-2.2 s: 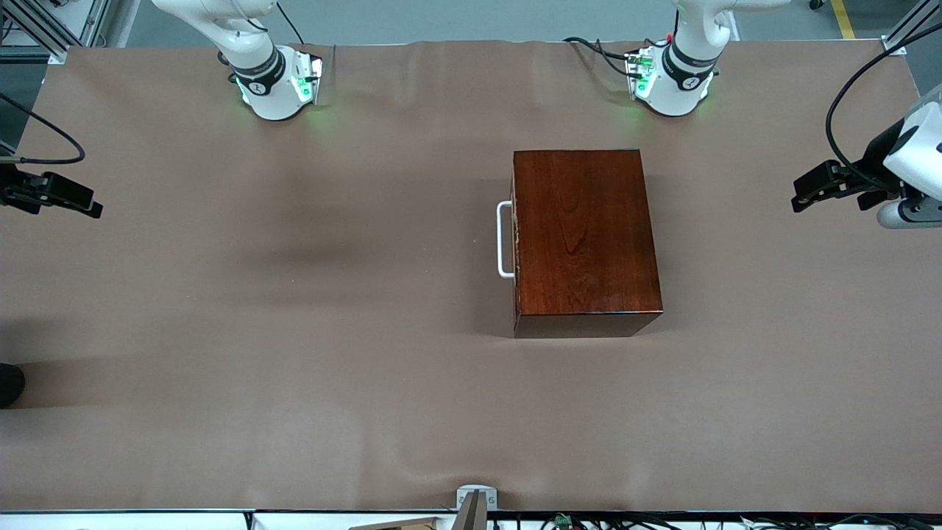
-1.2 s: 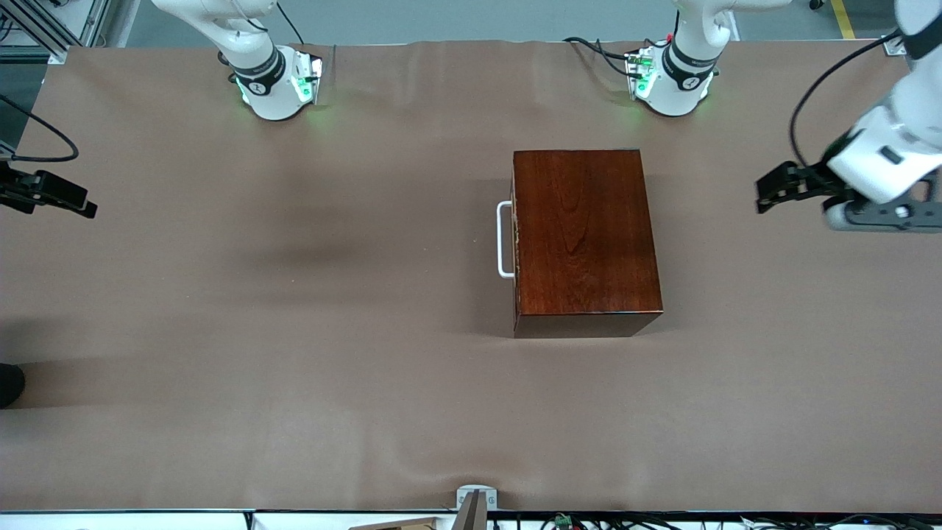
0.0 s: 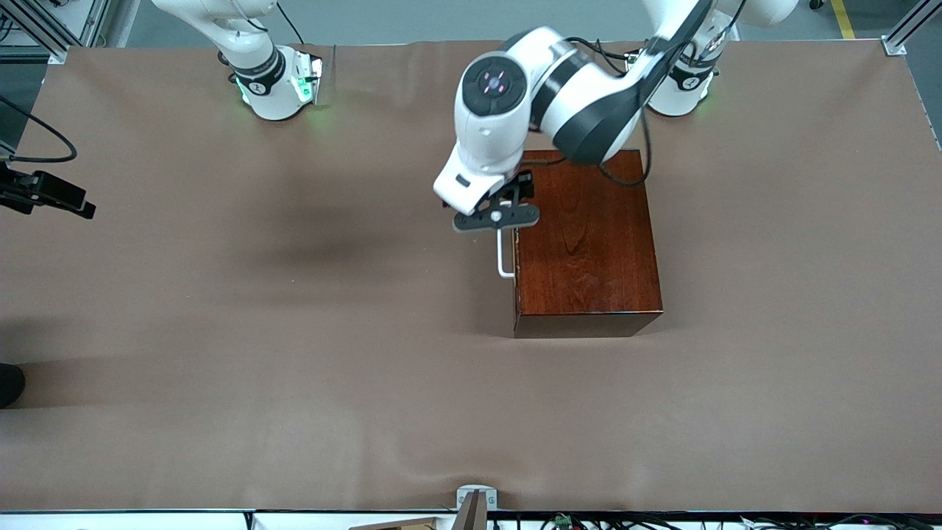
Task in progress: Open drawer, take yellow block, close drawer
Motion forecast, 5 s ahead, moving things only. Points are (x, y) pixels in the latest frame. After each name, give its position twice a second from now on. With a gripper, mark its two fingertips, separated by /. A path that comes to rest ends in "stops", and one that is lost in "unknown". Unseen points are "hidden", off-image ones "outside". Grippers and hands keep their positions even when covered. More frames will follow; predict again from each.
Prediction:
wooden drawer with white handle: (573, 241) (573, 241) (573, 241) (573, 241) (568, 241) (558, 241) (549, 241) (539, 241) (532, 241) (529, 241) (523, 241)
robot's left gripper: (462, 208)/(510, 203) (445, 230)/(489, 221) (452, 238)/(494, 231) (458, 238)/(500, 235) (463, 241)/(503, 238) (458, 242)/(498, 241) (433, 244)/(475, 244) (420, 243)/(462, 242) (420, 242)/(461, 242) stops
robot's right gripper: (35, 209)/(92, 213) (35, 209)/(92, 213) (35, 209)/(92, 213) (47, 216)/(102, 220) (117, 268)/(167, 268) (166, 269)/(205, 271) (166, 265)/(211, 268) (171, 267)/(216, 266) (183, 274)/(229, 264) (196, 283)/(240, 262) (196, 289)/(238, 260)

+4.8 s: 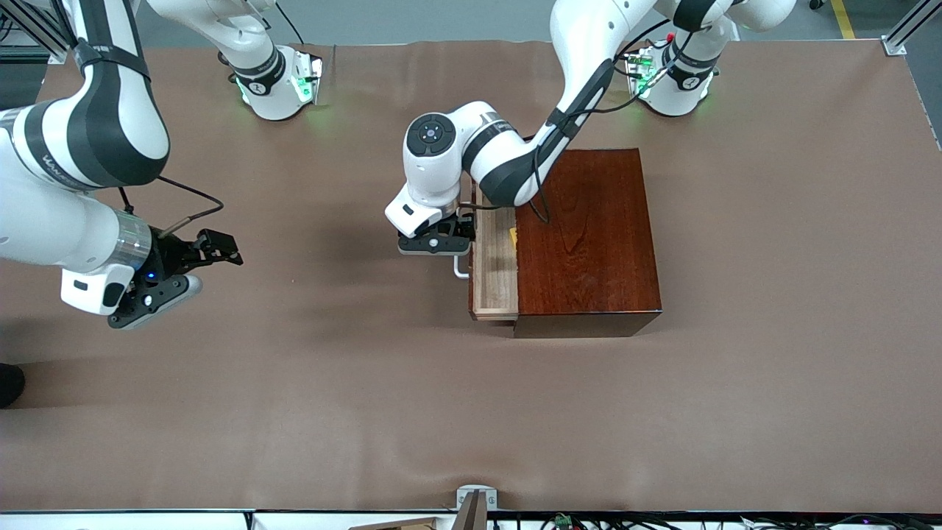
wooden drawer with white handle: (528, 241) (518, 241) (506, 241) stops
yellow block: (524, 239) (513, 239) (502, 239) (498, 238) stops
robot's left gripper: (416, 241)/(457, 242) (407, 240)/(448, 242) (394, 238)/(435, 241) (388, 237)/(430, 239) (387, 238)/(429, 238) (385, 240)/(427, 237) (384, 240)/(426, 236) (341, 197)/(387, 194) (402, 191)/(452, 181) (522, 173)/(579, 176) (637, 184)/(696, 196)
robot's right gripper: (196, 285)/(239, 260) (196, 295)/(236, 263) (209, 301)/(246, 263) (215, 310)/(247, 267) (234, 312)/(260, 266) (268, 307)/(284, 260) (261, 310)/(275, 262) (262, 309)/(276, 261) (308, 307)/(318, 260) (384, 290)/(386, 245) (448, 254)/(451, 212)

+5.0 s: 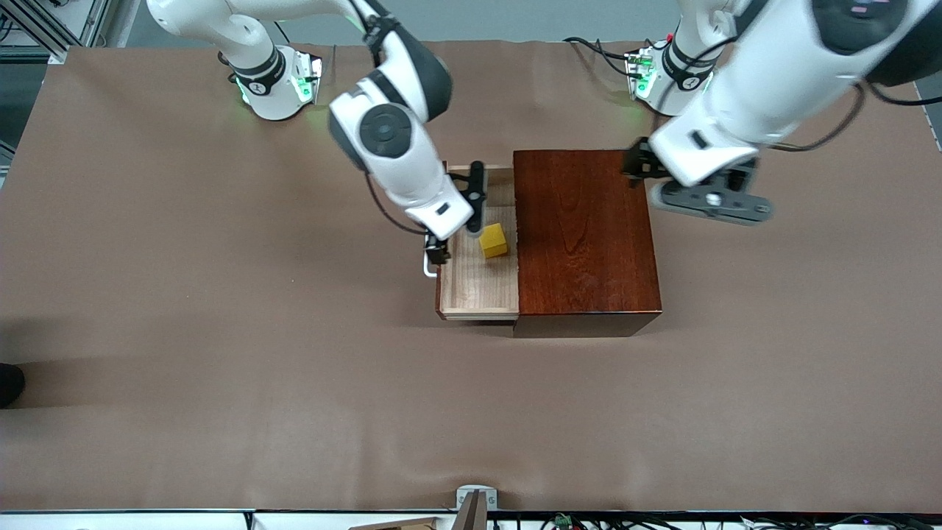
yellow block: (493, 240) (493, 240) (496, 241) (497, 242) (499, 243) (496, 249) (463, 255) (392, 255) (312, 260) (228, 274) (185, 291)
robot's left gripper: (631, 184)/(691, 195) (724, 206)/(784, 213) (756, 212)/(815, 215) (771, 210)/(830, 211) (774, 210)/(834, 211) (774, 210)/(833, 211) (773, 210)/(832, 211) (744, 207)/(804, 211) (640, 186)/(696, 204) (523, 164)/(567, 195) (428, 153)/(439, 194)
robot's right gripper: (445, 255)/(448, 213) (480, 247)/(485, 209) (487, 255)/(491, 218) (490, 260)/(494, 223) (491, 257)/(494, 229) (492, 260)/(495, 233) (458, 270)/(466, 240) (384, 267)/(401, 235) (297, 271)/(324, 239) (205, 287)/(239, 260) (151, 292)/(187, 276)

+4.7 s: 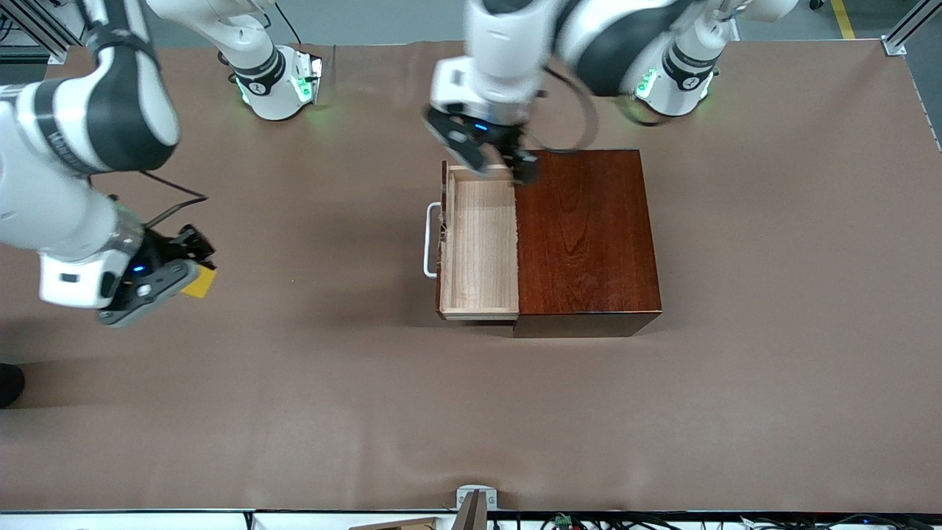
wooden drawer with white handle: (499, 241) (499, 241) (499, 241) (499, 241) (499, 241) (508, 241) (531, 241) (561, 241) (572, 241) stops
yellow block: (197, 280) (177, 298) (169, 309) (176, 310) (187, 313) (200, 323) (207, 328) stops
robot's left gripper: (481, 149)/(515, 184) (411, 172)/(418, 212) (410, 202)/(412, 241) (421, 214)/(421, 252) (427, 215)/(425, 253) (440, 219)/(440, 257) (466, 218)/(465, 256) (495, 217)/(496, 256) (509, 217)/(510, 256) stops
robot's right gripper: (175, 290)/(211, 266) (148, 297)/(183, 284) (148, 309)/(181, 306) (161, 308)/(190, 317) (177, 305)/(202, 321) (192, 316)/(214, 333) (196, 320)/(218, 337) (192, 324)/(213, 342) (192, 326)/(210, 347) (197, 325)/(218, 341) (193, 322)/(221, 343)

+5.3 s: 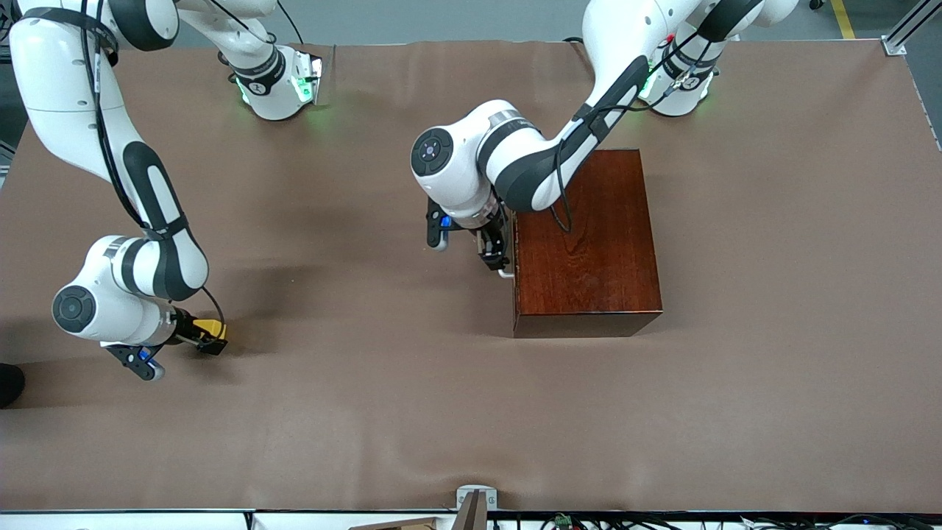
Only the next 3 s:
robot's left gripper: (502, 222)/(503, 262) (459, 214)/(469, 253) (587, 213)/(629, 253) (748, 236)/(811, 267) (803, 212)/(872, 224) (789, 212)/(854, 211) (793, 198)/(856, 196)
robot's right gripper: (193, 322)/(221, 343) (176, 318)/(209, 335) (142, 308)/(183, 317) (113, 262)/(163, 265) (85, 198)/(139, 199) (70, 185)/(126, 185) (69, 185)/(126, 185)

